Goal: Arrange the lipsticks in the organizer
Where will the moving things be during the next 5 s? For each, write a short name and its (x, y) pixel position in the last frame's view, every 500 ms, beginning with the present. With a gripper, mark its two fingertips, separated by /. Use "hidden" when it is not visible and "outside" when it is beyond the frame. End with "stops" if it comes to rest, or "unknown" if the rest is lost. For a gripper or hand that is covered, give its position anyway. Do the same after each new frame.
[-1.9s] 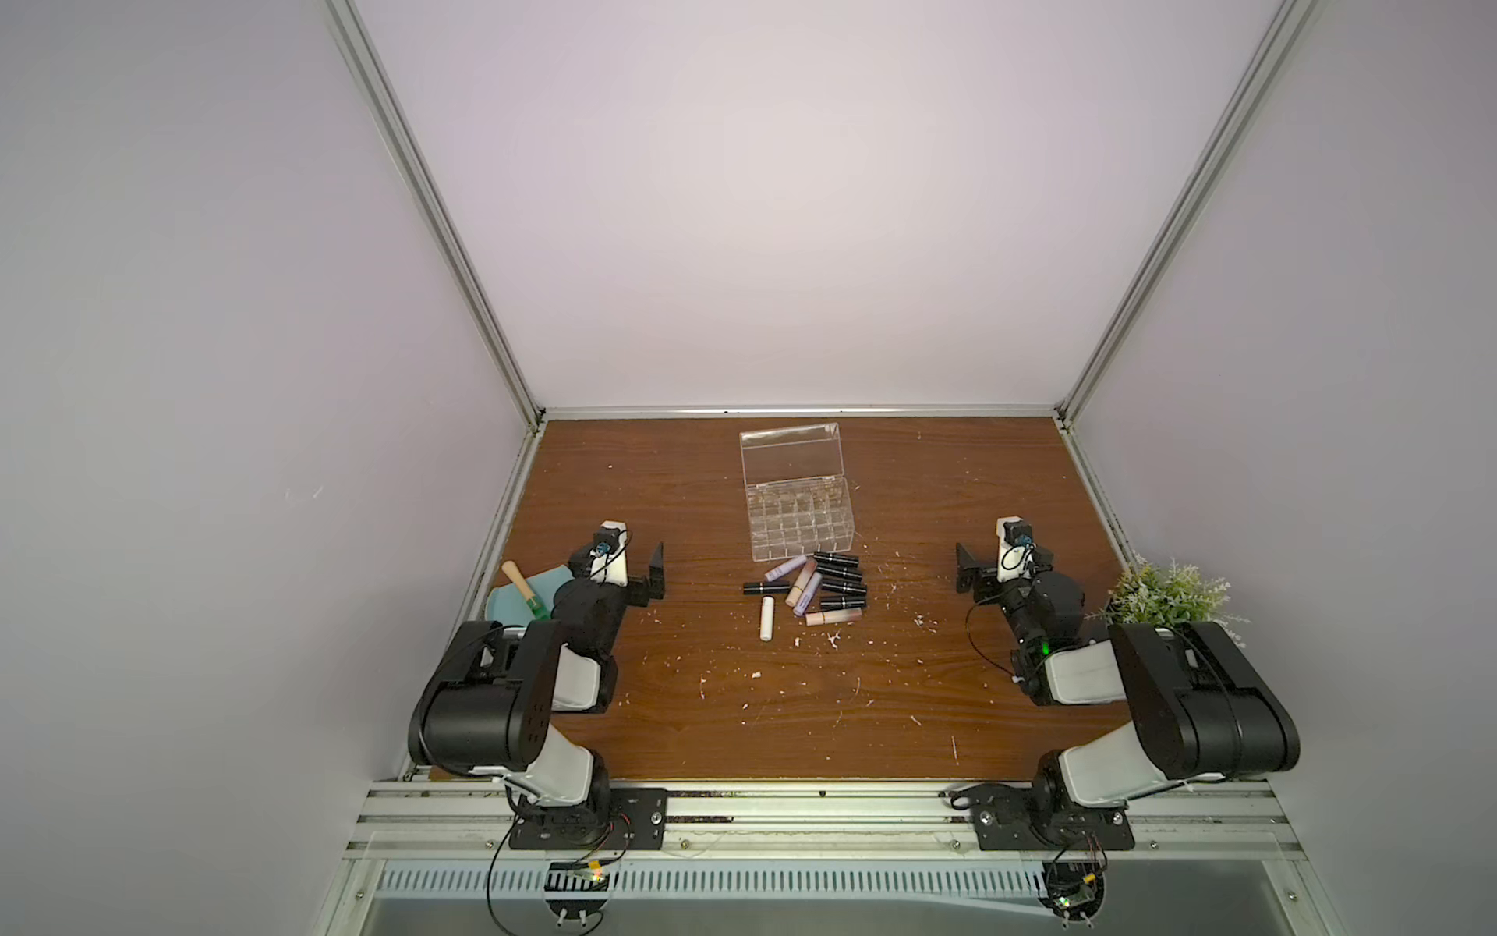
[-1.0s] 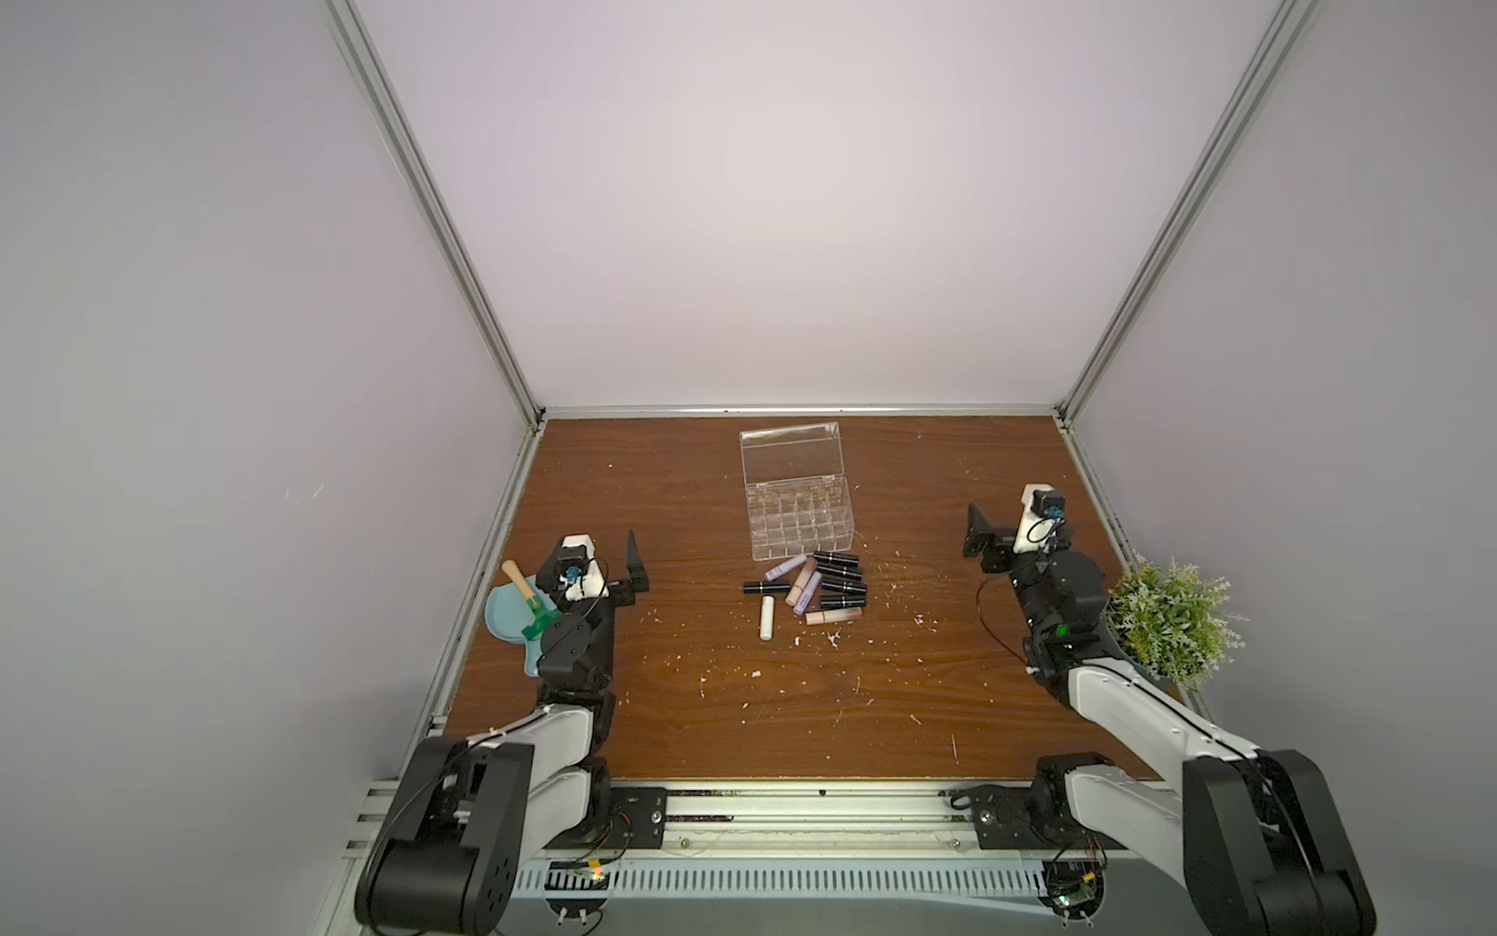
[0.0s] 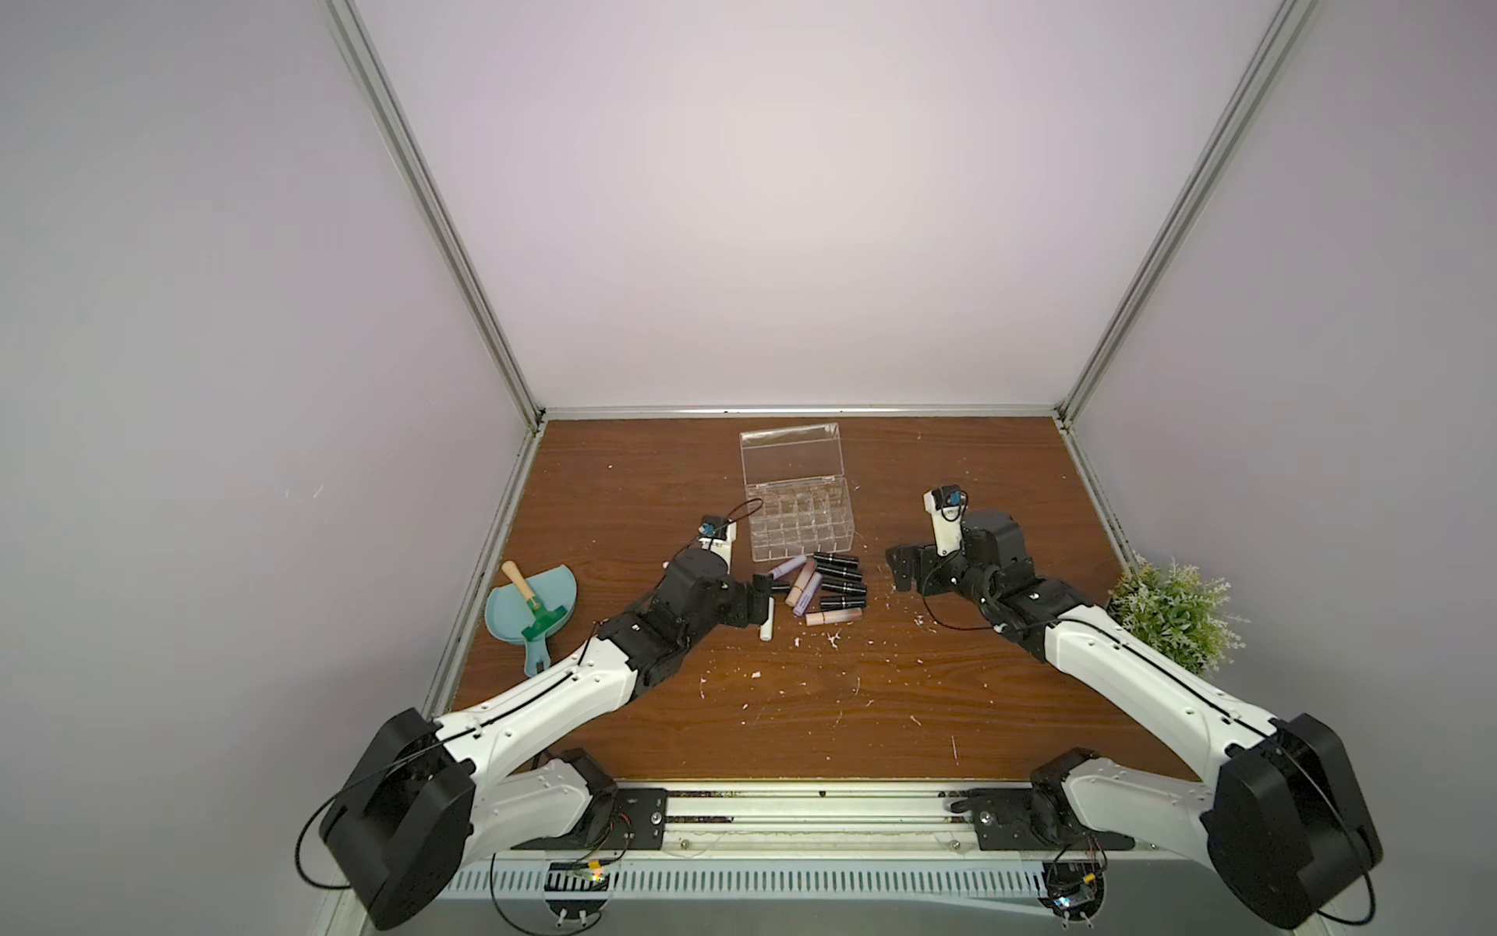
white lipstick: (767, 618) hidden hidden hidden hidden hidden (828, 606) (833, 608) (833, 611) (830, 615) (816, 571)
robot's left gripper: (718, 569)/(771, 577) (728, 612)/(775, 620) (745, 623)/(781, 631) (753, 624)/(779, 629) (762, 626)/(772, 628) (789, 593)/(799, 597) (823, 619)/(830, 625) (828, 620)/(834, 627) (827, 619)/(833, 626) (807, 600)/(835, 627) (744, 572)/(797, 593)
robot's right gripper: (887, 552)/(937, 543) (894, 561)/(943, 549) (896, 568)/(940, 557) (899, 569)/(936, 559) (897, 570)/(933, 561) (856, 580)/(887, 558) (849, 591)/(849, 570) (853, 602)/(846, 584) (847, 609)/(842, 598) (843, 608)/(841, 602) (827, 552)/(830, 548)

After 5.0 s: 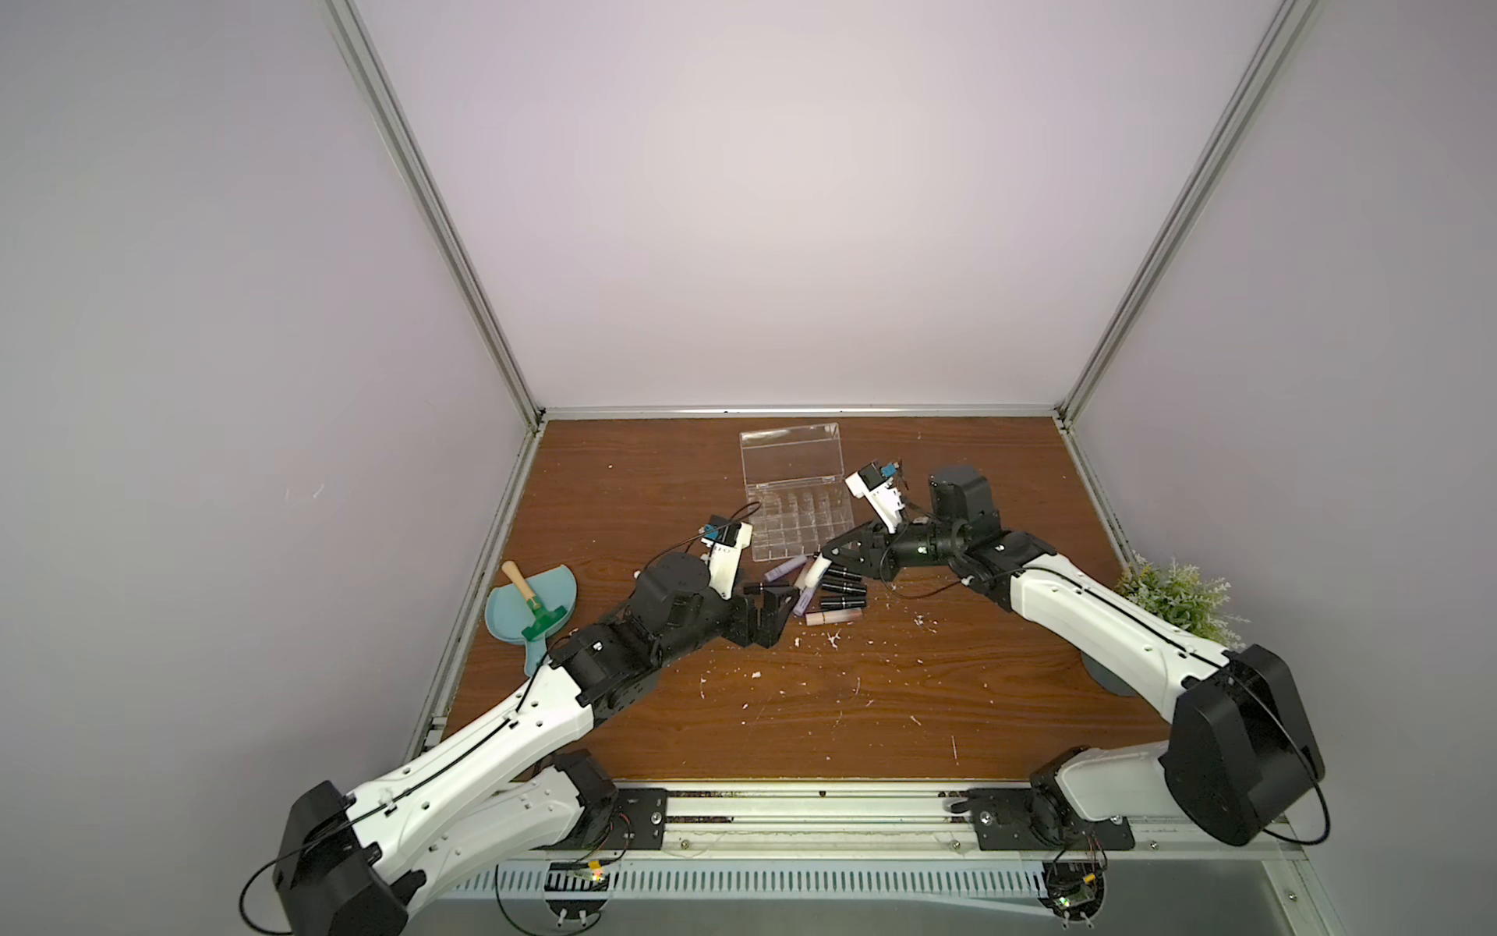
white lipstick: (816, 571) (842, 508) hidden hidden hidden hidden hidden (835, 503) stops
robot's left gripper: (744, 572)/(797, 593) (717, 581)/(773, 597) (713, 584)/(771, 600) (711, 585)/(769, 600) (711, 585)/(768, 600) (712, 587)/(769, 603) (731, 584)/(785, 602) (758, 606)/(802, 632) (795, 597)/(830, 624) (808, 602)/(837, 628) (812, 611)/(836, 632)
robot's right gripper: (827, 552)/(830, 548) (845, 491)/(853, 487) (842, 477)/(851, 473) (832, 486)/(841, 482) (833, 487)/(842, 483) (829, 487)/(838, 482) (825, 487)/(852, 474) (887, 495)/(914, 487) (907, 517)/(931, 512) stops

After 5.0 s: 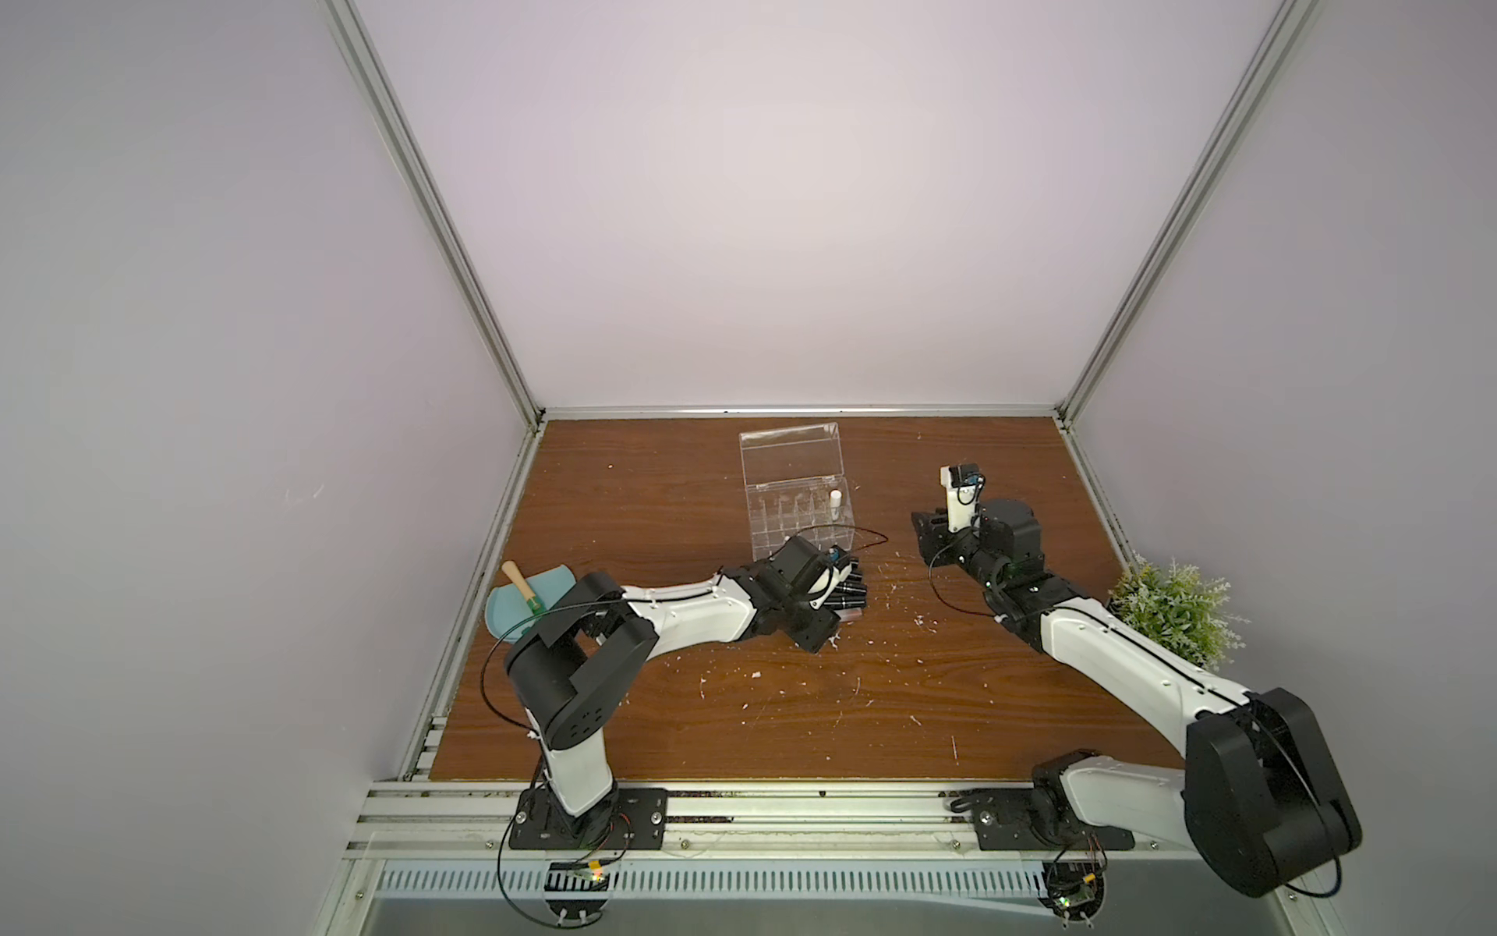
pink lipstick: (833, 615) (842, 622) (842, 622) (843, 625) (851, 612) (841, 594) (825, 580) (821, 580) (820, 577) (819, 572) (830, 545)
robot's left gripper: (812, 611)/(836, 632) (821, 621)/(837, 636) (823, 624)/(842, 643) (830, 633)/(838, 641) (848, 618)/(856, 626) (822, 610)/(830, 616) (815, 595)/(824, 601) (815, 594)/(823, 600) (813, 590)/(827, 599) (800, 583)/(832, 602) (793, 592)/(824, 610)
robot's right gripper: (912, 514)/(934, 510) (912, 513)/(935, 509) (912, 513)/(935, 509) (912, 514)/(934, 510) (886, 534)/(912, 525) (866, 553)/(884, 537) (845, 569)/(846, 559) (832, 576)/(832, 567) (828, 566)/(829, 563) (827, 555)/(827, 552) (838, 524)/(843, 521)

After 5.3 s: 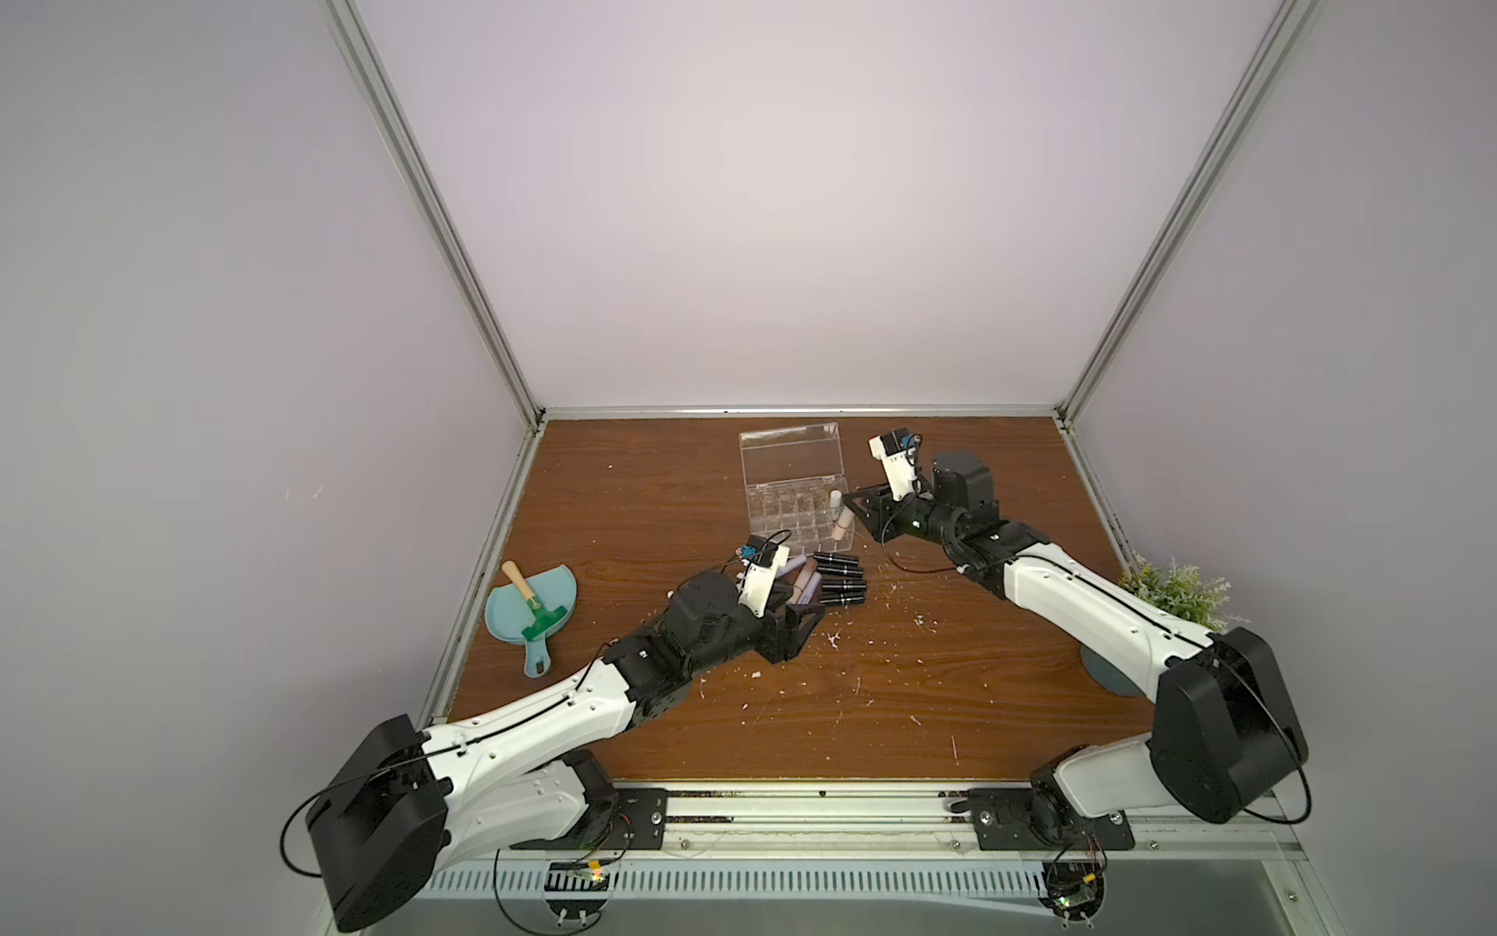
robot's right gripper: (846, 499)/(853, 496) (835, 482)/(843, 478) (820, 469)/(828, 465) (818, 467)/(826, 463) (815, 474)/(823, 470) (817, 476)/(825, 472) (813, 485)/(832, 475) (859, 503)/(888, 491) (869, 510)/(897, 500) stops

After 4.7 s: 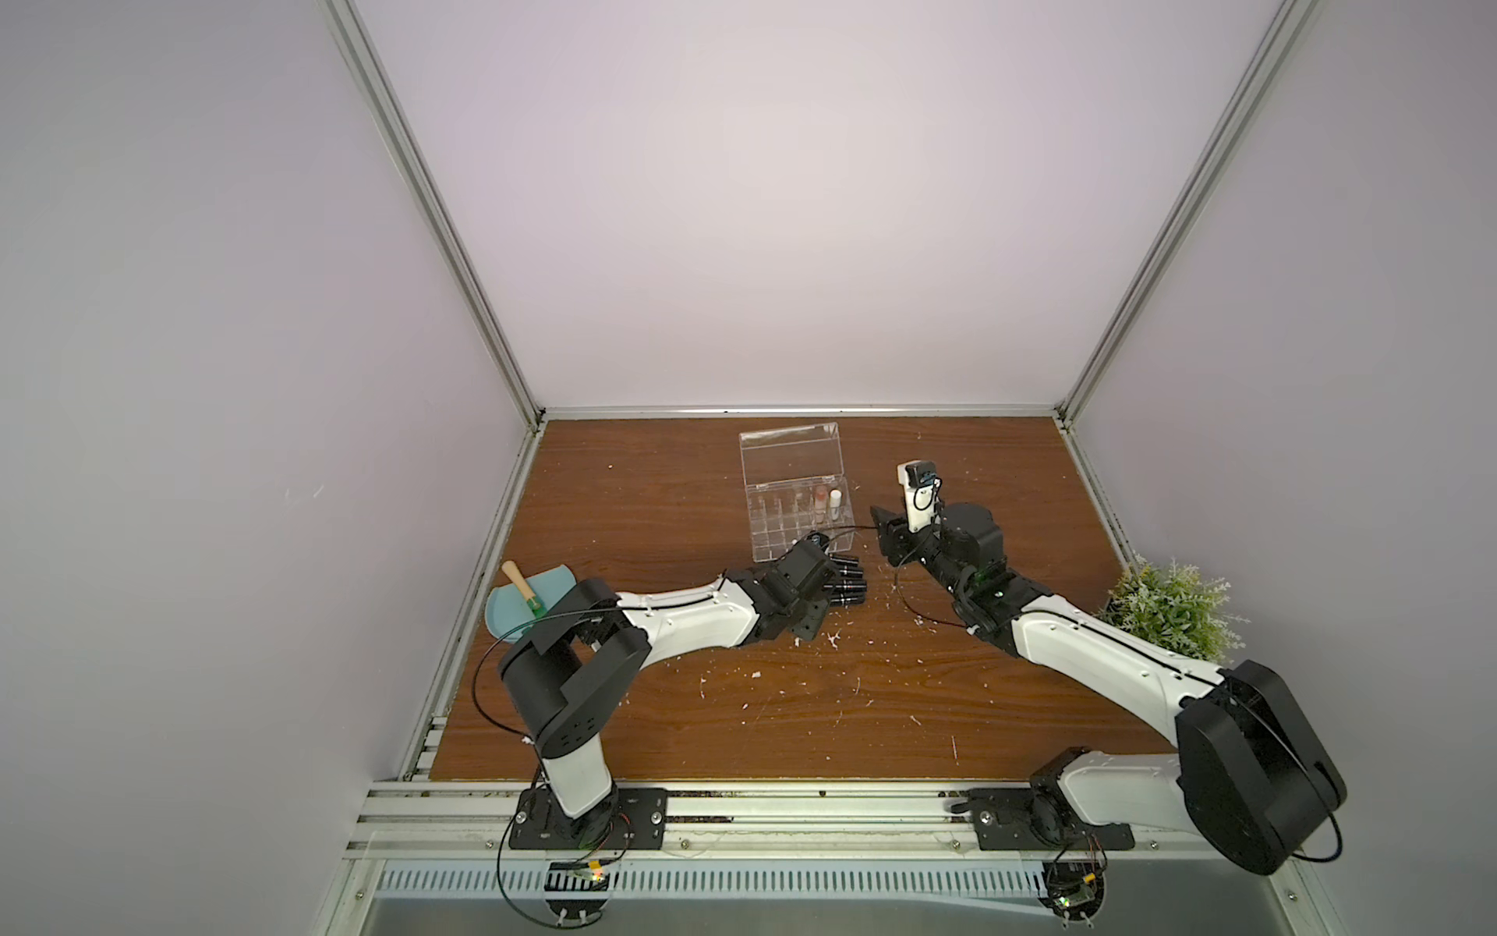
robot's left gripper: (789, 595)/(819, 610) (794, 597)/(822, 612) (796, 604)/(823, 619) (796, 592)/(828, 609) (814, 589)/(846, 605) (811, 600)/(841, 615) (805, 608)/(832, 623) (804, 610)/(825, 622) (806, 611)/(816, 617) (788, 603)/(797, 607) (801, 576)/(810, 580)

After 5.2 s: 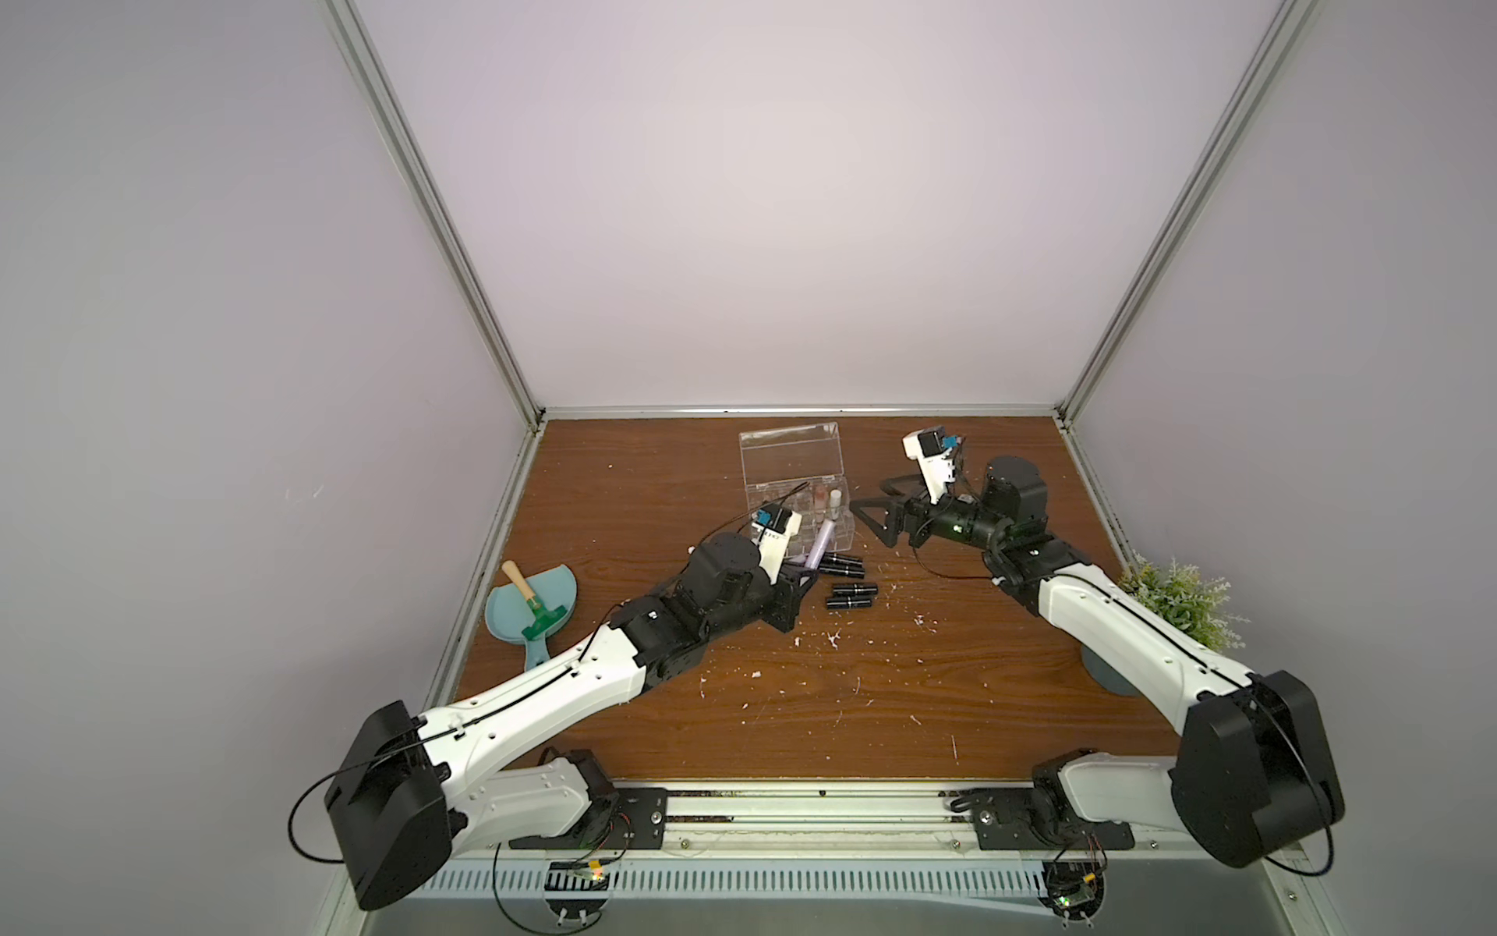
lavender lipstick: (819, 545) (819, 547) (818, 545) (812, 543) (808, 515) (812, 491) (812, 498) hidden hidden hidden hidden
robot's left gripper: (806, 570)/(815, 574) (809, 576)/(817, 581) (808, 571)/(816, 576) (794, 562)/(821, 578) (772, 551)/(814, 567) (763, 530)/(804, 540) (737, 545)/(774, 553) stops
robot's right gripper: (855, 510)/(879, 486) (849, 530)/(844, 514) (833, 545)/(826, 533) (830, 538)/(827, 533) (817, 488)/(819, 485) (816, 467)/(822, 463) (812, 481)/(819, 477) (808, 477)/(816, 474) (803, 475)/(810, 472) (796, 478)/(811, 472) (810, 495)/(833, 485)

